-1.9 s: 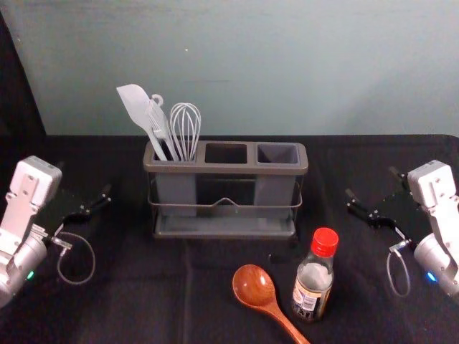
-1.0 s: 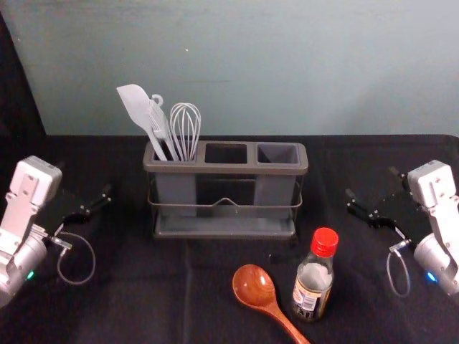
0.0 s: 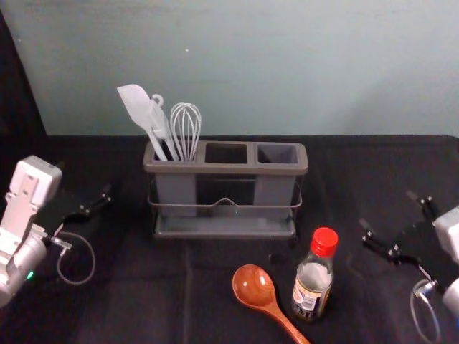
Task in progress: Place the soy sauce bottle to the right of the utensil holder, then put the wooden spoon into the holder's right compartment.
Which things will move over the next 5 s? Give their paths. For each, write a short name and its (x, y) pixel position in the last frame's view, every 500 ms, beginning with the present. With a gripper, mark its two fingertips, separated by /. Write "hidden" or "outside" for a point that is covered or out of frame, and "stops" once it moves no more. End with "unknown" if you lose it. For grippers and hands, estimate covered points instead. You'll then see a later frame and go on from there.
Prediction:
soy sauce bottle with red cap: (314, 277) (314, 277) (314, 277) (314, 277) (314, 277) (315, 275) (326, 263) (344, 237) (346, 210) (332, 193) (323, 191)
robot's right gripper: (363, 223)/(407, 195) (360, 276)/(399, 236) (312, 280)/(350, 238) (293, 257)/(337, 220) (294, 253)/(331, 222) (303, 244)/(322, 229) (313, 234)/(333, 219) (342, 199)/(362, 187) (339, 174)/(357, 162) (325, 157)/(342, 147) (317, 154)/(333, 145)

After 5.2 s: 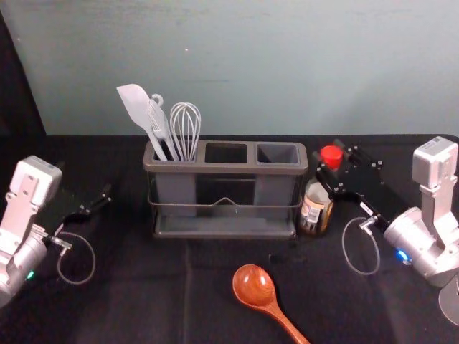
robot's right gripper: (315, 155)/(333, 144) (311, 148)/(350, 124) (290, 166)/(334, 133) (248, 226)/(288, 191) (241, 236)/(281, 200) (242, 235)/(281, 200) (232, 265)/(270, 225) (232, 279)/(270, 245) (233, 283)/(271, 253) (232, 290)/(268, 260) (231, 298)/(267, 268)

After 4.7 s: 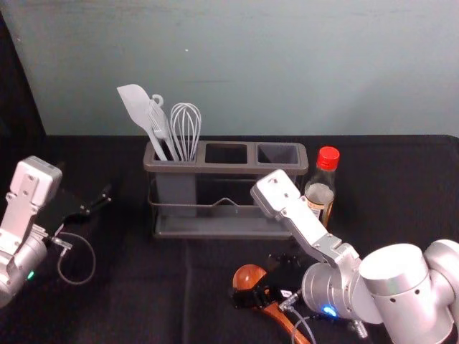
wooden spoon: (268, 301) (268, 301) (268, 301) (268, 301) (270, 298) (279, 283) (303, 248) (318, 226) (318, 226) (315, 206) (303, 150)
robot's right gripper: (232, 294)/(267, 264) (232, 300)/(267, 270) (232, 302)/(266, 272) (233, 305)/(267, 275) (236, 299)/(265, 274) (240, 275)/(272, 248) (265, 225)/(305, 196) (281, 204)/(326, 174) (282, 203)/(327, 173) (278, 184)/(324, 154) (268, 126)/(312, 97)

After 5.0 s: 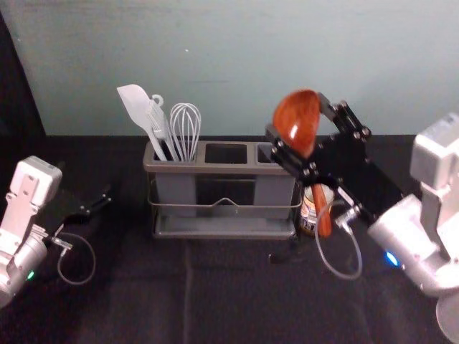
wooden spoon: (303, 150) (287, 111) (276, 82) (273, 81) (272, 102) (272, 128) (272, 144) (275, 157) (274, 170) (266, 173) (263, 173)
robot's right gripper: (268, 126)/(312, 97) (247, 89)/(288, 57) (241, 57)/(282, 27) (243, 52)/(285, 27) (247, 76)/(288, 53) (246, 105)/(286, 84) (250, 119)/(289, 99) (252, 125)/(291, 105) (255, 118)/(303, 95) (280, 84)/(334, 53) (350, 75)/(407, 46)

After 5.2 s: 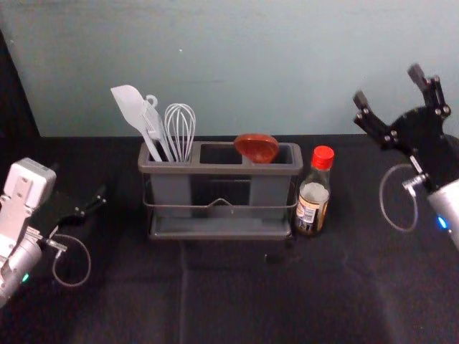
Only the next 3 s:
robot's right gripper: (365, 97)/(419, 72) (367, 153)/(412, 134) (348, 179)/(389, 158) stops

